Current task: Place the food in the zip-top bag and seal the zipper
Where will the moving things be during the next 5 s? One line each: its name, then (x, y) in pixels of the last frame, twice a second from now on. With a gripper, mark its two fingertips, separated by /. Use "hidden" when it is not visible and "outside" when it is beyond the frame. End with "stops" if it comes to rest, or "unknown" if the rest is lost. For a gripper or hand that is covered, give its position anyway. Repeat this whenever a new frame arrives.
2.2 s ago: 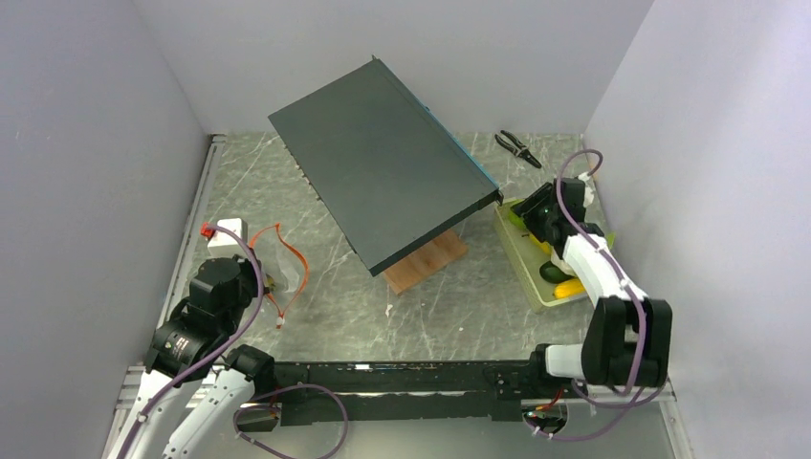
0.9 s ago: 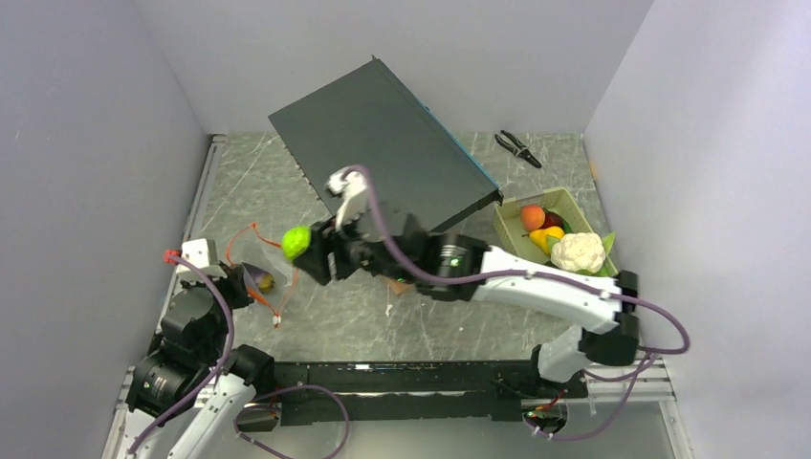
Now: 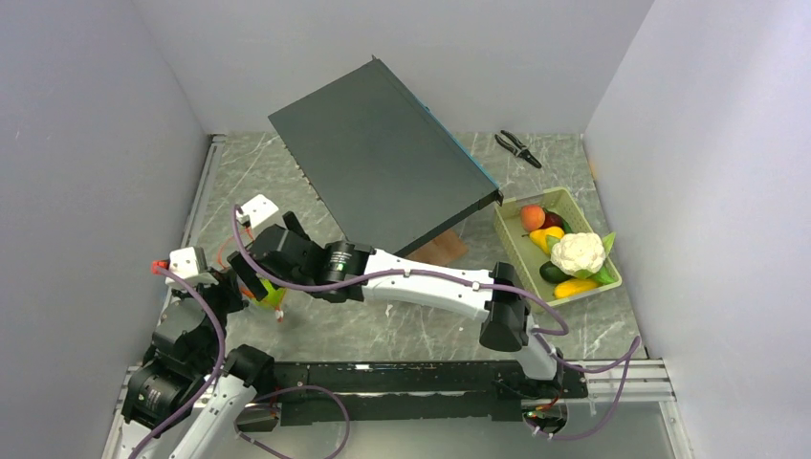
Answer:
round lime-green fruit: (270, 294) (240, 323) (233, 330) stops
orange-red peach: (532, 217) (532, 217) (532, 217) hidden (532, 217) (532, 217) (532, 219) (530, 222) (531, 217) (537, 191) (505, 168)
robot's right gripper: (250, 277)/(284, 250) (271, 266)/(308, 238) (392, 205)/(439, 189) (525, 198)/(571, 211) (559, 207)/(590, 229) (526, 216)/(539, 231) (531, 213)/(546, 226) (521, 216)/(539, 230) (524, 208)/(540, 220) (525, 203)/(541, 214) (508, 164)/(520, 167)

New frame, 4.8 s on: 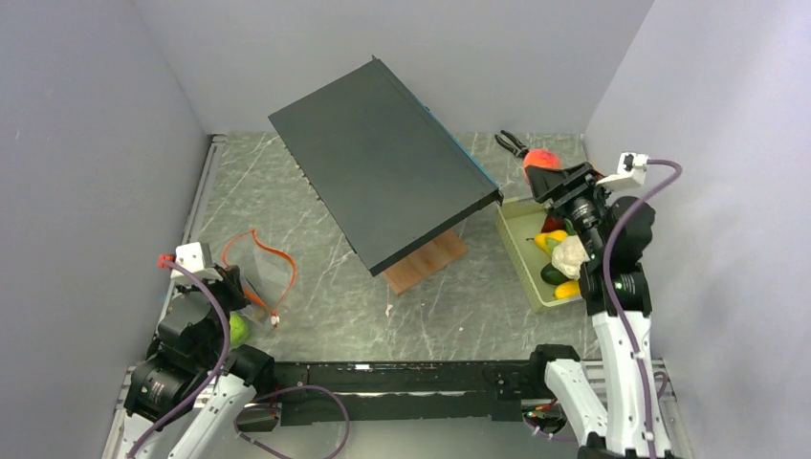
orange-red peach: (541, 165) (411, 203) (285, 268) (269, 256) (260, 271) (251, 322) stops
robot's right gripper: (529, 167)/(543, 175) (378, 214)/(390, 205) (284, 280)/(303, 260) (263, 271)/(282, 251) (258, 282)/(280, 260) (258, 280)/(286, 252) (307, 226)/(348, 199) (462, 185)/(509, 182) (551, 185)/(592, 208) (571, 227)/(597, 258) (585, 252)/(603, 287)

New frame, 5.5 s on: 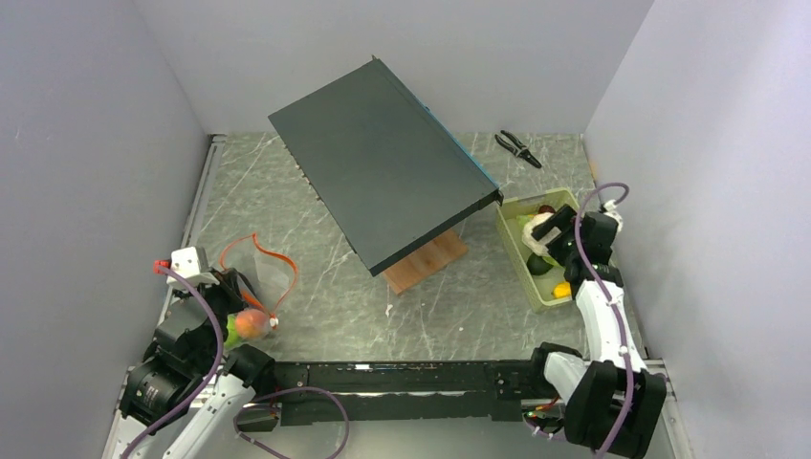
dark green avocado: (540, 262) (536, 256) (536, 256) (536, 256) (534, 255) (533, 256) (532, 258) (534, 261) (548, 256) (564, 222) (518, 159)
white cauliflower: (544, 235) (532, 228) (532, 228) (532, 228) (531, 225) (527, 222) (525, 223) (525, 225) (525, 228) (529, 240) (530, 241)
robot's right gripper: (535, 228)/(560, 252) (545, 219)/(573, 244) (569, 247)/(584, 271) (554, 245)/(564, 263) (542, 247)/(551, 264) (535, 239)/(545, 261) (531, 239)/(543, 261) (533, 248)/(542, 263) (552, 244)/(562, 259) (567, 213)/(578, 227) (525, 146)/(537, 157)

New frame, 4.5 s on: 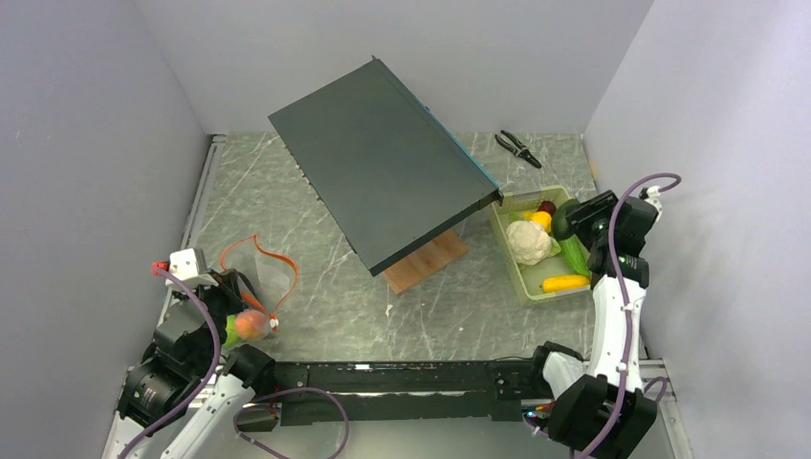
clear zip-top bag with orange zipper: (255, 290) (255, 290) (255, 290) (255, 290) (255, 291) (255, 292) (256, 294) (256, 294) (241, 245) (242, 255) (270, 278)
round lime-green fruit: (233, 331) (233, 331) (233, 331) (233, 331) (233, 332) (230, 336) (229, 337) (229, 337) (240, 296) hidden (251, 318)
orange-red peach: (252, 323) (252, 323) (252, 323) (252, 323) (251, 324) (247, 326) (246, 327) (246, 327) (257, 286) (235, 294) (266, 310)
dark green avocado: (565, 219) (514, 153) (355, 182) (258, 257) hidden (258, 298) (258, 300) (258, 301) (254, 254) (245, 264) (277, 282)
dark purple eggplant: (243, 288) (243, 288) (243, 288) (243, 288) (243, 288) (240, 288) (239, 288) (239, 288) (235, 242) (229, 258) (260, 267)
robot's left gripper: (233, 270)/(233, 270) (233, 270)/(233, 270) (232, 270)/(232, 270) (231, 270)/(231, 270) (232, 270)/(232, 270) (232, 270)/(232, 270) (233, 270)/(233, 270) (233, 271)/(233, 271) (197, 226)/(197, 226) (211, 227)/(211, 227) (239, 256)/(239, 256)
robot's right gripper: (569, 208)/(579, 223) (516, 142)/(529, 152) (343, 174)/(360, 177) (251, 265)/(274, 258) (258, 265)/(280, 257) (250, 271)/(287, 257) (296, 245)/(336, 230) (481, 188)/(517, 197) (524, 198)/(558, 212) (551, 223)/(575, 242) (555, 236)/(575, 254)

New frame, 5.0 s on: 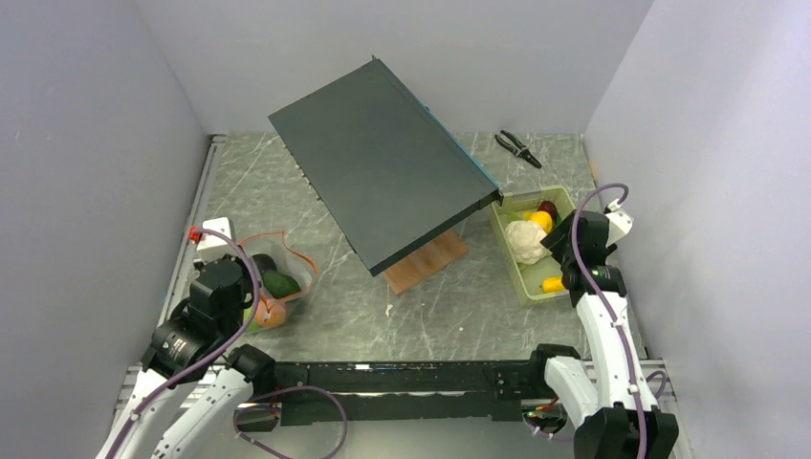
bumpy light green gourd: hidden (573, 252) (573, 254) (570, 255) (558, 246) (572, 224) (526, 165) (403, 170) (265, 246) (263, 250) (278, 272)
long yellow squash: (564, 283) (564, 283) (566, 283) (568, 283) (543, 269) stops
robot's left gripper: (240, 256)/(240, 256) (255, 253)/(255, 253) (256, 251)/(256, 251) (256, 251)/(256, 251) (257, 251)/(257, 251) (256, 251)/(256, 251) (254, 253)/(254, 253) (254, 253)/(254, 253) (244, 254)/(244, 254) (237, 255)/(237, 255) (235, 256)/(235, 256)
robot's right gripper: (554, 237)/(575, 255) (570, 246)/(590, 265) (571, 239)/(594, 258) (561, 249)/(584, 266) (558, 248)/(564, 251) (575, 223)/(585, 229) (532, 166)/(541, 171) (394, 178)/(403, 175) (273, 263)/(284, 257) (267, 261)/(279, 256) (267, 275)/(281, 267)

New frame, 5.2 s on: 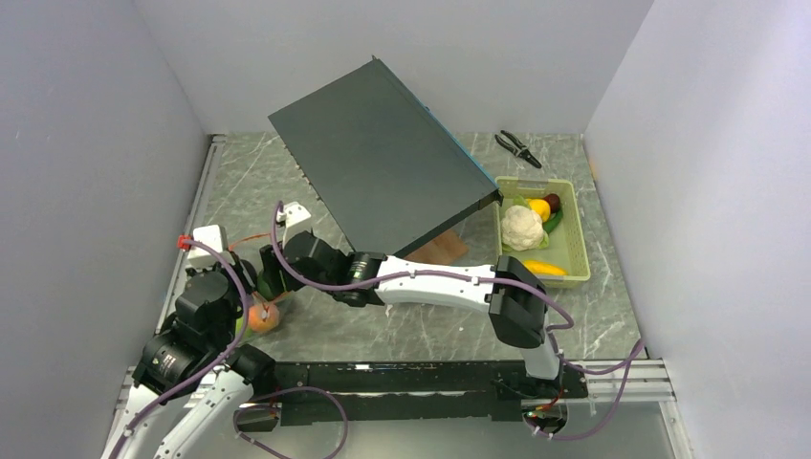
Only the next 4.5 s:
bumpy light green gourd: (283, 279) (287, 283) (290, 284) (290, 284) hidden (279, 284) (265, 270) (262, 269) (265, 275) (267, 280)
robot's right gripper: (264, 277)/(287, 264) (265, 280)/(294, 263) (293, 238)/(318, 226) (295, 285)/(313, 273) (299, 274)/(307, 269) (296, 271)/(296, 271) (266, 241)/(266, 241) (258, 259)/(270, 256) (263, 251)/(286, 241) (346, 217)/(372, 204)

